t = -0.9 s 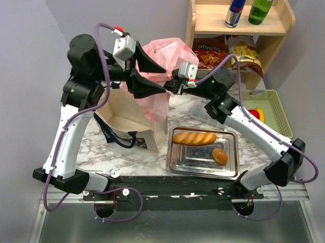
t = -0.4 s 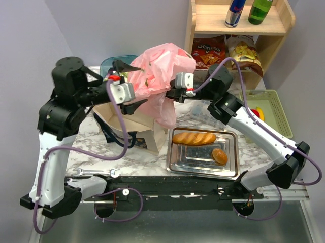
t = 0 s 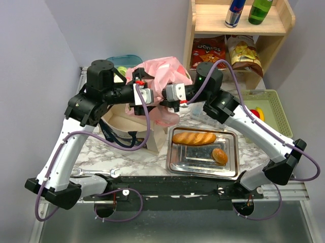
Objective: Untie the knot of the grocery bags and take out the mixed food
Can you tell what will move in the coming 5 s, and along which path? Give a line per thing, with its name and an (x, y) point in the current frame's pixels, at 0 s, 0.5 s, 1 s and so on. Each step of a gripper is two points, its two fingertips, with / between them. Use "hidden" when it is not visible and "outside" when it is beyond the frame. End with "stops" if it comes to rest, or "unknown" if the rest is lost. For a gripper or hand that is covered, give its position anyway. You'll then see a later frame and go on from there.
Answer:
pink plastic grocery bag: (158, 89) (138, 84) (134, 98) (132, 107) (130, 114) stops
robot's left gripper: (155, 79)/(158, 104) (139, 88)/(140, 91) (133, 97)/(134, 97) (132, 112)/(132, 113) (126, 123)/(126, 126) (124, 114)/(125, 130) (123, 96)/(127, 115) (122, 113)/(124, 117) (118, 97)/(128, 113) (103, 81)/(121, 92) (103, 80)/(122, 85)
robot's right gripper: (142, 102)/(142, 101) (148, 93)/(151, 77) (151, 88)/(161, 68) (151, 100)/(160, 82) (153, 97)/(163, 81) (153, 97)/(163, 80) (153, 97)/(163, 80) (155, 99)/(165, 83) (161, 96)/(172, 80) (170, 96)/(182, 81) (214, 86)/(231, 82)

